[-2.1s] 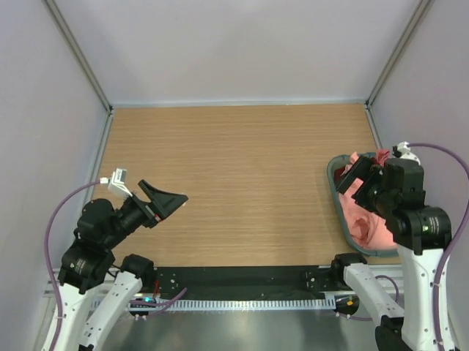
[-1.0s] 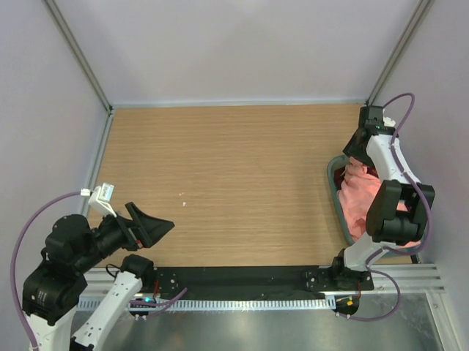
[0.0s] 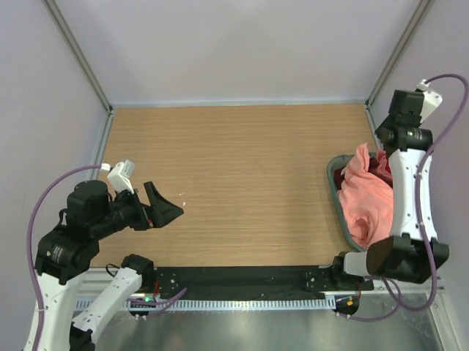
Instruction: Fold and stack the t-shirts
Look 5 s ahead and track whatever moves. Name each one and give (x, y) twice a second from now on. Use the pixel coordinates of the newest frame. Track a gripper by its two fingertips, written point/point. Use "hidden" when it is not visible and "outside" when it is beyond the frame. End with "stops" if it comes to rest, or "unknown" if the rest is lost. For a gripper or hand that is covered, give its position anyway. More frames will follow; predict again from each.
salmon pink t-shirt: (374, 203) (374, 203) (374, 202) (378, 178) (385, 138) (374, 95) (296, 106) (227, 170) (227, 170) (224, 169) (219, 168)
robot's left gripper: (162, 211)/(183, 208) (165, 214)/(184, 212) (163, 217)/(182, 214) (164, 216)/(183, 213) (164, 213)/(183, 211) (168, 202)/(182, 193) (148, 195)/(162, 179) (160, 195)/(179, 179) (190, 199)/(208, 190) (189, 183)/(205, 176) (175, 163)/(175, 163)
robot's right gripper: (390, 134)/(390, 134) (361, 143)/(381, 154) (359, 153)/(365, 155) (406, 118)/(406, 118) outside outside (224, 67)/(225, 69) (243, 154)/(259, 157) (274, 163)/(292, 166) (279, 166)/(296, 169) (280, 166)/(298, 169)

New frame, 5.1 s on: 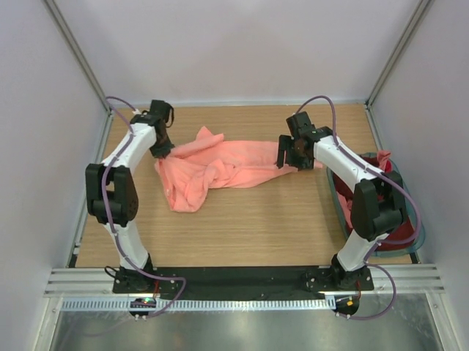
salmon pink t-shirt: (218, 167) (216, 162) (216, 162) (216, 172) (216, 185) (216, 196) (216, 196) (223, 189) (230, 184) stops
robot's left gripper: (163, 157)/(164, 157) (173, 164)/(193, 158) (198, 175)/(207, 173) (188, 184)/(188, 184) (160, 219)/(182, 207) (141, 188)/(164, 177) (152, 186)/(170, 180) (163, 160)/(165, 159) (178, 152)/(193, 149) (210, 185)/(222, 186) (211, 190)/(221, 191)
robot's right gripper: (280, 167)/(298, 169) (281, 168)/(300, 169) (284, 174)/(300, 174) (289, 180)/(289, 180) (283, 206)/(298, 206) (268, 164)/(283, 166) (274, 167)/(281, 167) (285, 152)/(285, 152) (289, 135)/(303, 137) (295, 164)/(310, 166) (295, 173)/(310, 174)

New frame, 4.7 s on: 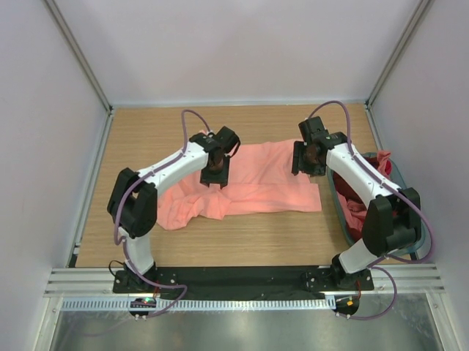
robot's left gripper: (210, 186)/(221, 187) (209, 192)/(219, 193) (211, 194)/(217, 194) (212, 197)/(212, 197) (174, 195)/(174, 195) (135, 206)/(135, 206) (124, 196)/(124, 196) (144, 198)/(144, 198) (147, 197)/(147, 197) stops
robot's right gripper: (296, 174)/(310, 175) (295, 172)/(309, 173) (294, 172)/(309, 173) (294, 172)/(308, 173) (293, 178)/(308, 180) (296, 182)/(310, 183) (302, 189)/(312, 189) (297, 193)/(306, 194) (295, 191)/(304, 192) stops

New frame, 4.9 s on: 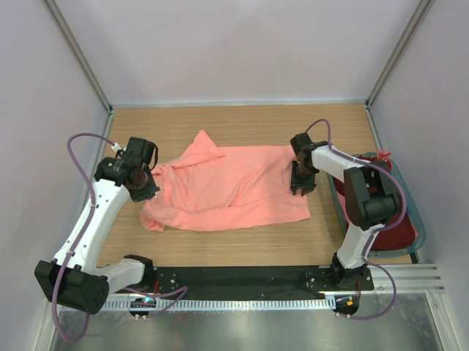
salmon pink t-shirt: (225, 187) (225, 187) (226, 184) (221, 168) (210, 105) (195, 107) (205, 145) (188, 123) (197, 127) (218, 141) (208, 146)
robot's left gripper: (149, 197)/(149, 197) (148, 196)/(148, 196) (148, 193)/(148, 193) (130, 151)/(130, 151) (106, 54)/(106, 54) outside outside outside outside outside outside
robot's right gripper: (295, 194)/(302, 194) (300, 194)/(300, 194) (301, 188)/(302, 188) (304, 133)/(304, 133) (322, 40)/(323, 41) (374, 13)/(375, 13) outside (387, 10)/(387, 10) outside outside outside

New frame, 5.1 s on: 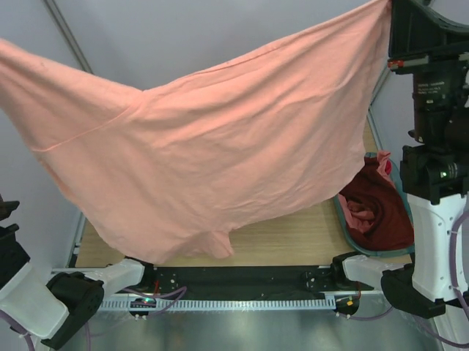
salmon pink t-shirt: (202, 146) (191, 117) (216, 149) (221, 182) (212, 180) (207, 177) (205, 174) (204, 174) (204, 174) (205, 174) (209, 175)
robot's left gripper: outside outside outside (124, 79)/(124, 79) (150, 109)/(150, 109) (134, 103)/(134, 103) (120, 97)/(121, 97) (113, 130)/(133, 120) (159, 173)/(174, 166) (164, 199)/(179, 190) (147, 202)/(163, 193)
robot's right gripper: outside outside (401, 2)/(401, 1) (288, 66)/(288, 66) (270, 100)/(271, 100) (263, 84)/(264, 84) (251, 92)/(260, 94) (276, 103)/(287, 104) (273, 146)/(280, 147) (280, 156)/(290, 156) (288, 167)/(300, 169)

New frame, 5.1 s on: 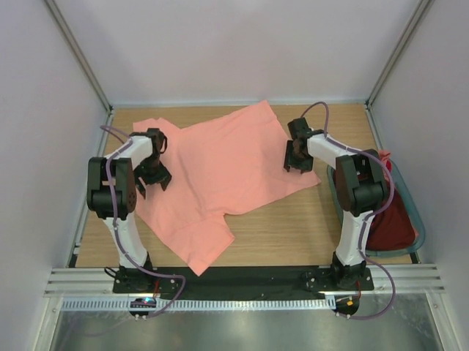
robot's left gripper: (145, 198)/(162, 190) (134, 193)/(153, 183) (144, 224)/(155, 213) (154, 237)/(163, 224) (163, 245)/(172, 235) (168, 243)/(171, 239) (166, 237)/(166, 237) (161, 229)/(161, 229) (159, 232)/(159, 232) (157, 233)/(157, 233) (151, 232)/(151, 232)
robot's right gripper: (289, 171)/(301, 172) (291, 178)/(305, 180) (297, 176)/(310, 178) (299, 176)/(311, 179) (299, 176)/(310, 178) (300, 176)/(311, 178) (301, 177)/(313, 179) (306, 183)/(318, 185) (306, 189)/(318, 191) (308, 192)/(310, 192) (312, 196)/(312, 196)

